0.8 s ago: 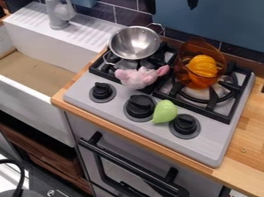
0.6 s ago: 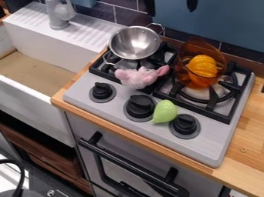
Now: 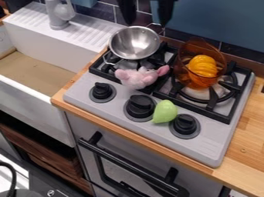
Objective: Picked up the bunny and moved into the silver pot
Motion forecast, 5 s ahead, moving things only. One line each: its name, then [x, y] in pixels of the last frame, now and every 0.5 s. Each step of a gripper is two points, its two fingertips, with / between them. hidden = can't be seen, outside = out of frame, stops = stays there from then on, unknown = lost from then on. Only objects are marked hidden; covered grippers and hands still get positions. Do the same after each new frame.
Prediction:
pink plush bunny: [140, 77] [140, 77] [140, 77] [137, 81] [133, 86] [133, 85] [134, 82] [137, 55] [140, 29] [133, 45] [132, 46]
black robot gripper: [129, 25]/[163, 27] [119, 34]/[147, 39] [125, 58]/[151, 66] [127, 75]/[152, 84] [127, 82]/[152, 93] [128, 81]/[150, 90] [131, 77]/[147, 83] [134, 49]/[150, 53] [137, 24]/[153, 26] [130, 40]/[145, 43] [129, 42]/[144, 44]

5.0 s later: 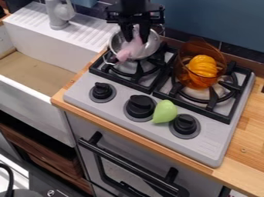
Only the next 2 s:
pink plush bunny: [132, 46] [136, 43] [139, 42] stops
black robot gripper: [129, 42]/[144, 44] [122, 36]/[146, 37] [117, 33]/[148, 33] [120, 24]/[152, 23] [121, 18]/[154, 16]

